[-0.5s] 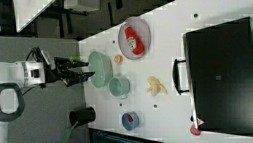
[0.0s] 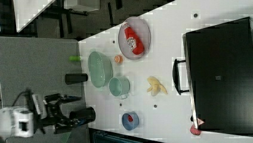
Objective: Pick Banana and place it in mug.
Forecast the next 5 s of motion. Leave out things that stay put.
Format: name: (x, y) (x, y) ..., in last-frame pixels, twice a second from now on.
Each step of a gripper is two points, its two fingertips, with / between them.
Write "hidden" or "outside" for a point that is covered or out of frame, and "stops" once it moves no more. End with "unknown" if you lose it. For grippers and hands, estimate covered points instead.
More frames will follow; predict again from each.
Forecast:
yellow peeled toy banana: (156, 86) (156, 86) (156, 86) (156, 86) (156, 86) (149, 88) (139, 91) (129, 93) (118, 94) (106, 95) (103, 95)
black robot gripper: (81, 98)/(86, 120) (110, 97)/(115, 109) (139, 95)/(143, 98) (151, 92)/(155, 92) (158, 87)/(161, 88) (151, 89)/(154, 89) (141, 91)/(144, 91) (130, 93)/(133, 93) (119, 94)/(121, 95) (107, 96)/(109, 96) (102, 95)/(105, 96)

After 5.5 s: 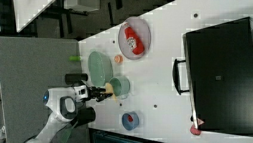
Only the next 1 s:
yellow peeled toy banana: (110, 91) (117, 88) (118, 88)
black robot gripper: (106, 90)/(113, 94) (99, 84)/(107, 94) (90, 79)/(99, 93)

